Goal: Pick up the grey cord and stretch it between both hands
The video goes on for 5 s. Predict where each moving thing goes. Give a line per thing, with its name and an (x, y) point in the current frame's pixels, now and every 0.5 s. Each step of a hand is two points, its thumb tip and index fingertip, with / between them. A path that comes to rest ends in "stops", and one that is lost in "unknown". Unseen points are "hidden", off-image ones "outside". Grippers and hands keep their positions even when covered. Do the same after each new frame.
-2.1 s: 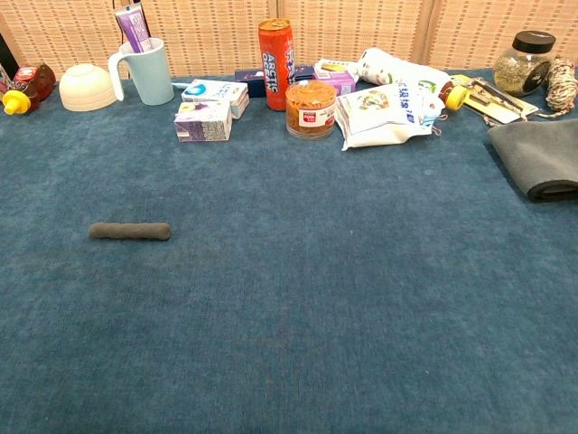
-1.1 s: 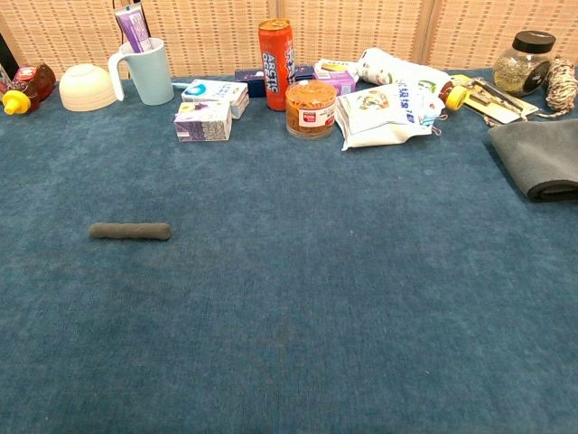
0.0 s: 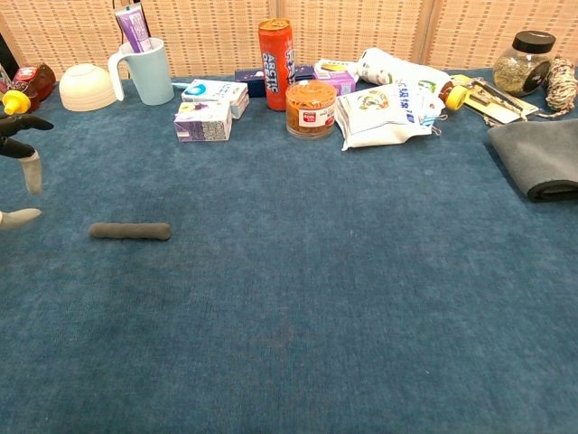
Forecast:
grey clay cord: (130, 231) (130, 231) (130, 231) (130, 231) (128, 233) (121, 236) (121, 230) (114, 186) (123, 127) (164, 103) (228, 94)
left robot hand: (40, 212)/(35, 192) (73, 227)/(66, 209) (93, 234)/(94, 213) (107, 240)/(109, 220) (108, 241)/(110, 224) (102, 235)/(110, 224) (102, 227)/(112, 217) (94, 182)/(104, 172) (100, 124)/(112, 111) (140, 99)/(152, 89) (204, 90)/(215, 80)
right robot hand: outside outside outside outside outside outside outside outside outside (538, 128)/(508, 85) (475, 118)/(456, 83)

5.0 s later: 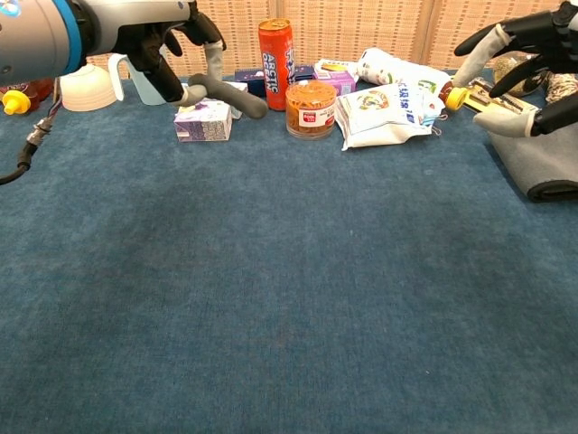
grey clay cord: (228, 94) (280, 87) (309, 85) (327, 85) (348, 90) (361, 91) (363, 88) (366, 83) (367, 79) (365, 79) (367, 83)
left robot hand: (204, 90)/(215, 80) (253, 83)/(262, 73) (281, 80)/(288, 70) (297, 79)/(303, 69) (318, 83)/(322, 73) (330, 85)/(333, 74) (331, 88)/(336, 76) (332, 90)/(338, 77) (335, 85)/(340, 74) (332, 84)/(337, 74) (332, 91)/(338, 81)
right robot hand: (475, 118)/(456, 83) (445, 118)/(433, 89) (440, 116)/(432, 89) (422, 115)/(415, 88) (401, 118)/(395, 89) (394, 116)/(387, 86) (392, 111)/(385, 80) (392, 104)/(387, 75) (389, 109)/(388, 74) (388, 113)/(384, 73) (392, 103)/(386, 75)

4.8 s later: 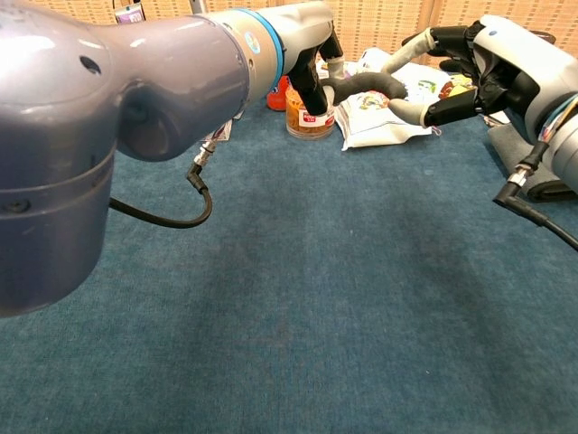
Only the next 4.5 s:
grey clay cord: (366, 83) (368, 83) (370, 84) (372, 86) (373, 87) (372, 87) (371, 89) (362, 88) (364, 82) (424, 71)
left robot hand: (331, 90)/(337, 80) (334, 93)/(340, 83) (335, 92)/(341, 83) (337, 94)/(343, 84) (336, 95)/(342, 85) (333, 94)/(340, 84) (328, 93)/(335, 83) (302, 84)/(309, 77) (258, 68)/(266, 60) (209, 55)/(218, 47)
right robot hand: (390, 104)/(383, 73) (394, 101)/(391, 77) (397, 98)/(399, 78) (396, 99)/(401, 82) (400, 97)/(405, 81) (405, 92)/(411, 79) (408, 94)/(415, 82) (418, 98)/(426, 86) (442, 95)/(453, 82) (467, 97)/(483, 86)

